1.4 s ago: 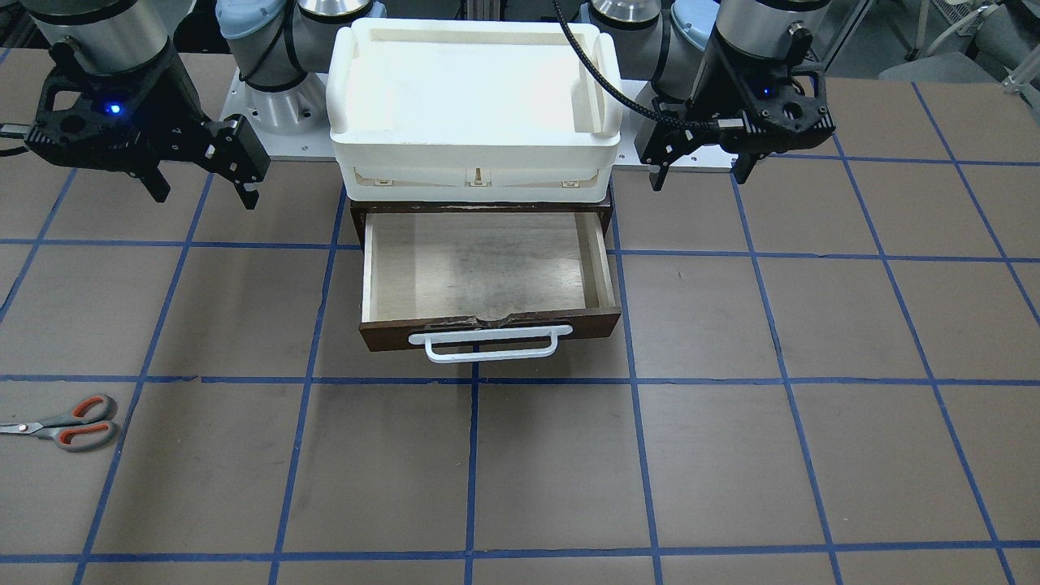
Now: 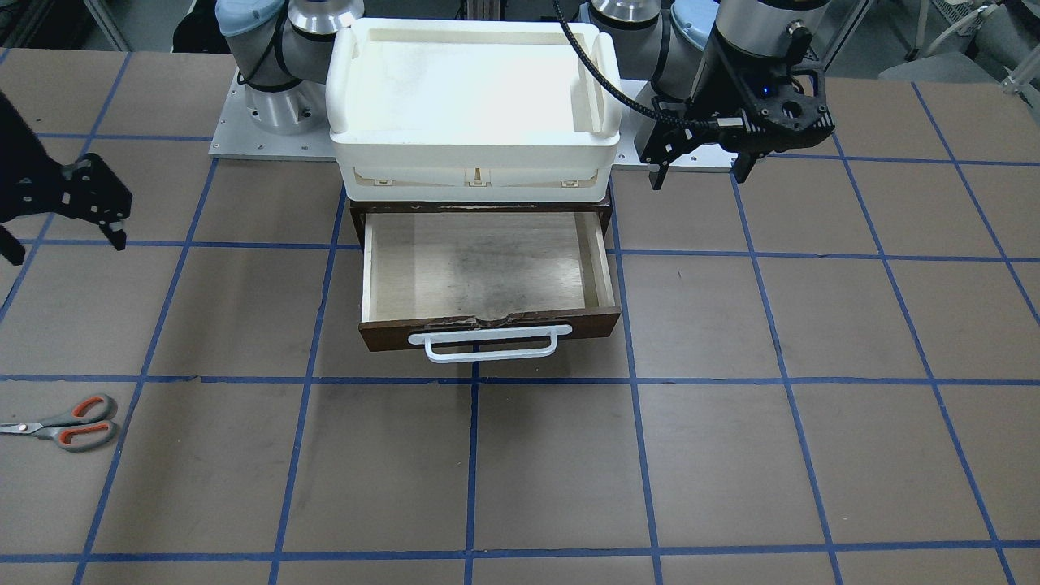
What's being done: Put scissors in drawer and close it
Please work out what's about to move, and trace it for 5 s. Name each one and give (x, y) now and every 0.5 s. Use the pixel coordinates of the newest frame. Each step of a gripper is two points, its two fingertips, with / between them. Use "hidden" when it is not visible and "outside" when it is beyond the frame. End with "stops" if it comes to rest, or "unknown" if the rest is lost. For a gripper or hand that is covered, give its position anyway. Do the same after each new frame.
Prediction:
grey and orange scissors: (59, 426) (59, 426) (59, 426) (59, 426) (59, 426) (59, 426) (59, 424) (59, 421) (60, 418) (19, 419) (38, 381)
robot's right gripper: (122, 244)/(29, 256) (19, 304)/outside outside (10, 375)/outside (33, 385)/(5, 448) (46, 391)/(23, 451) (50, 395)/(29, 453) (52, 396)/(32, 451) (45, 413)/(39, 432) (6, 414)/outside outside

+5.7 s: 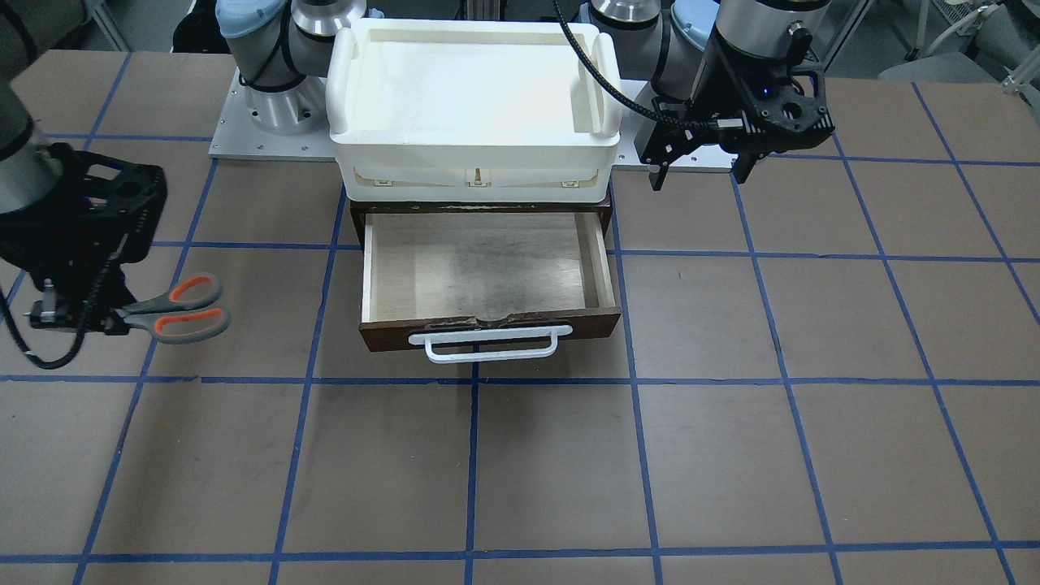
grey and orange scissors: (158, 312) (272, 286) (385, 260) (456, 251) (478, 259) (481, 268) (482, 275) (484, 282) stops
robot's left gripper: (736, 174)/(658, 183) (736, 175)/(658, 183) (736, 175)/(658, 183) (736, 175)/(658, 183) (736, 175)/(658, 183) (736, 175)/(658, 183) (736, 175)/(658, 183) (735, 177)/(658, 185) (715, 226)/(639, 240) (636, 293)/(560, 306) (588, 342)/(513, 353)
robot's right gripper: (128, 307)/(120, 329) (297, 267)/(296, 287) (401, 246)/(401, 265) (441, 243)/(442, 261) (463, 254)/(463, 272) (468, 261)/(468, 279) (482, 245)/(478, 285) (448, 222)/(408, 276) (345, 265)/(264, 292) (298, 272)/(212, 275) (290, 245)/(202, 248)

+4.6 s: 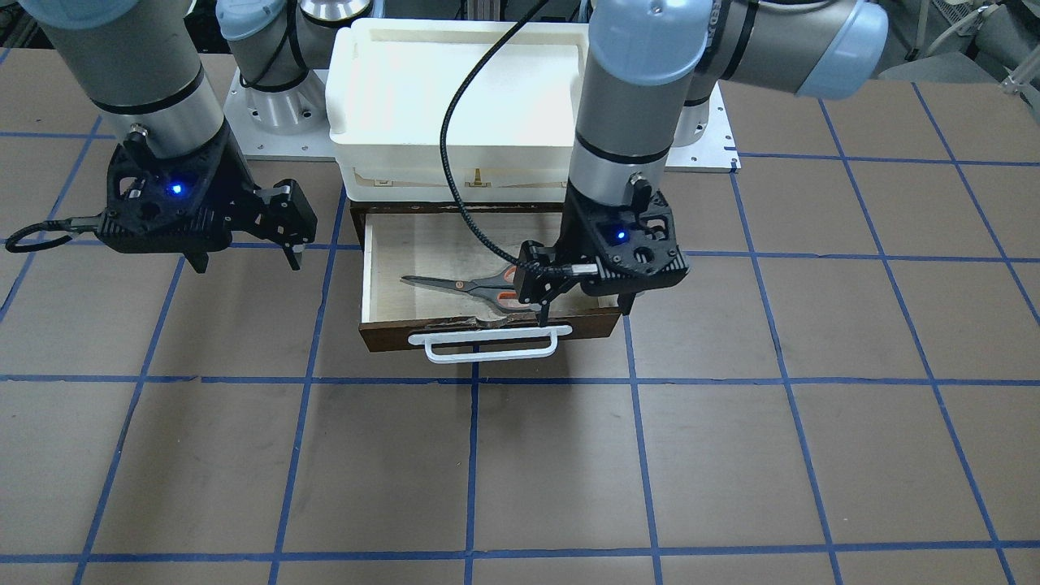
grey and orange scissors: (484, 286) (484, 286) (484, 286) (484, 286) (483, 272) (481, 257) hidden hidden hidden hidden hidden
wooden drawer with white handle: (488, 283) (488, 283) (488, 283) (488, 283) (485, 270) (482, 251) (481, 236) (481, 226) stops
robot's left gripper: (622, 305)/(547, 317) (581, 351)/(506, 361) (544, 369)/(473, 376) (526, 377)/(459, 377) (519, 360)/(454, 357) (523, 321)/(459, 319) (528, 287)/(467, 287) (526, 258)/(467, 257) (522, 262)/(462, 261) (518, 308)/(454, 305) (556, 292)/(484, 290)
robot's right gripper: (295, 264)/(209, 267) (290, 244)/(202, 247) stops

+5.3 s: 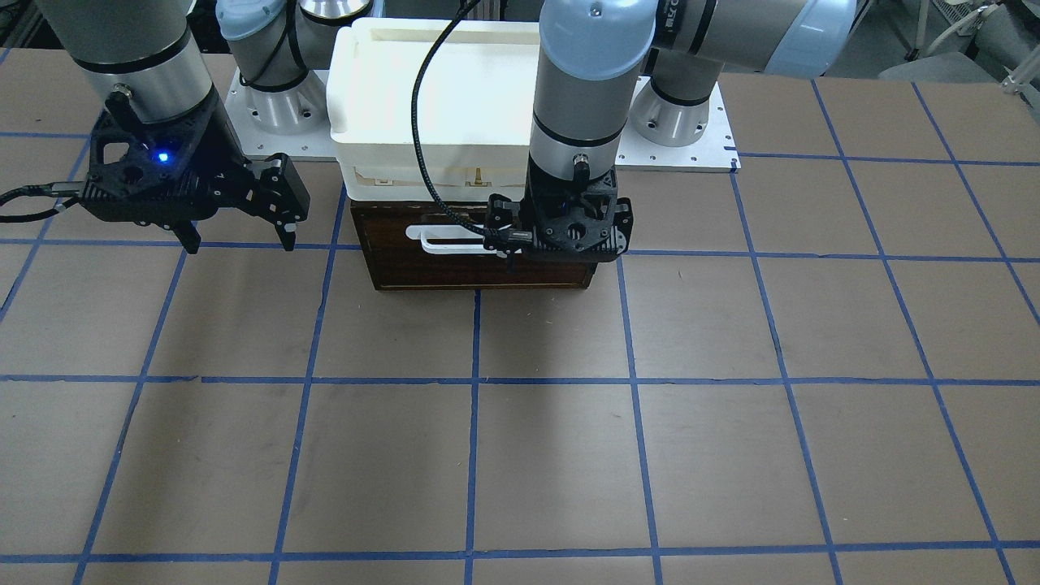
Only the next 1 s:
robot's left gripper: (587, 265)/(513, 265) (622, 254)/(546, 256) (665, 219)/(586, 227)

